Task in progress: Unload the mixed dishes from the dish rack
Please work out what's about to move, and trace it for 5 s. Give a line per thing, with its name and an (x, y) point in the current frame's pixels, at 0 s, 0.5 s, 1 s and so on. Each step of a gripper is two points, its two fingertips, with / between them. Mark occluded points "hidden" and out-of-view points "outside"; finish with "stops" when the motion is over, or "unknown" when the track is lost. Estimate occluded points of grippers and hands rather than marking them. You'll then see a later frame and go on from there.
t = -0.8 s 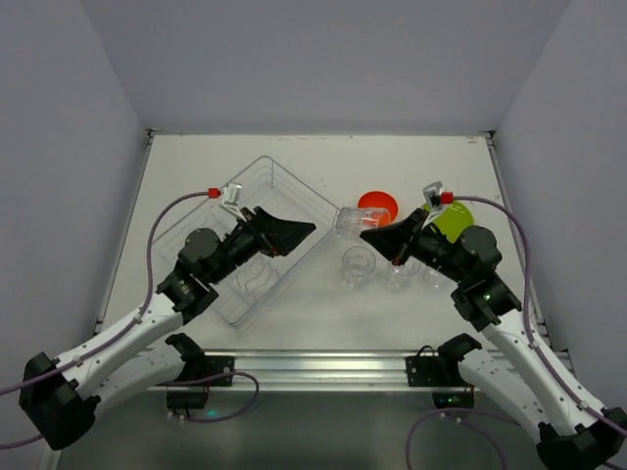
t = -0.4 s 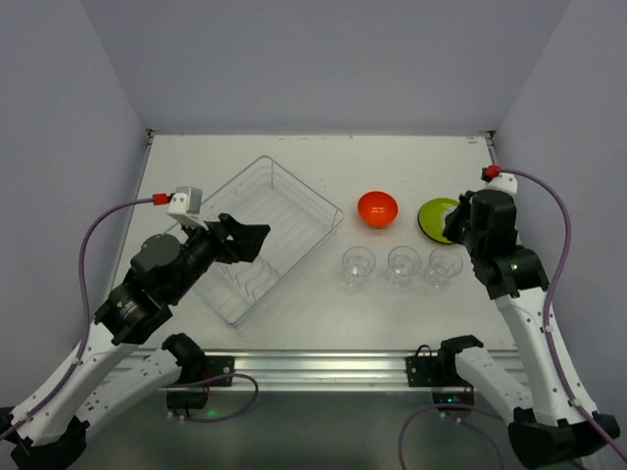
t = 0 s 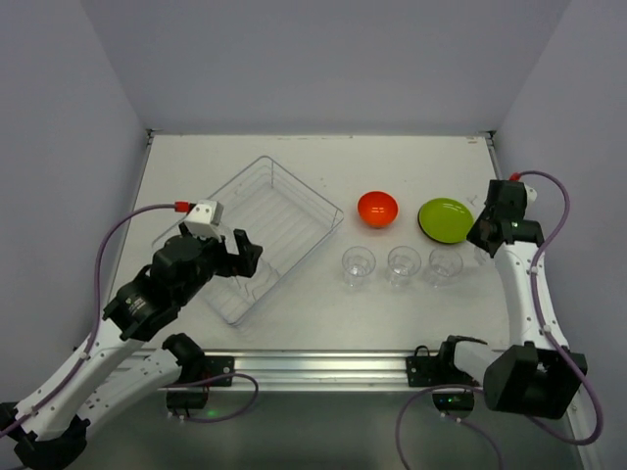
clear plastic cup: (487, 248) (481, 265) (487, 269) (488, 269) (488, 269) (488, 269) hidden (488, 269) stops
robot's left gripper: (226, 242)/(261, 248) (215, 243)/(250, 248) (211, 242)/(246, 247) (211, 242)/(247, 246) (211, 243)/(248, 246) (177, 236)/(215, 229) (132, 232)/(175, 220) (109, 255)/(155, 246) (112, 252)/(158, 244) (115, 252)/(160, 244) (119, 248)/(164, 242)
robot's right gripper: (480, 240)/(480, 241) (473, 254)/(473, 254) (475, 259)/(475, 260) (472, 259)/(480, 264) (472, 243)/(496, 260) (448, 227)/(486, 238) (448, 248)/(488, 251) (459, 262)/(499, 265) (469, 269)/(510, 270) (457, 263)/(498, 262) (452, 260)/(491, 258)

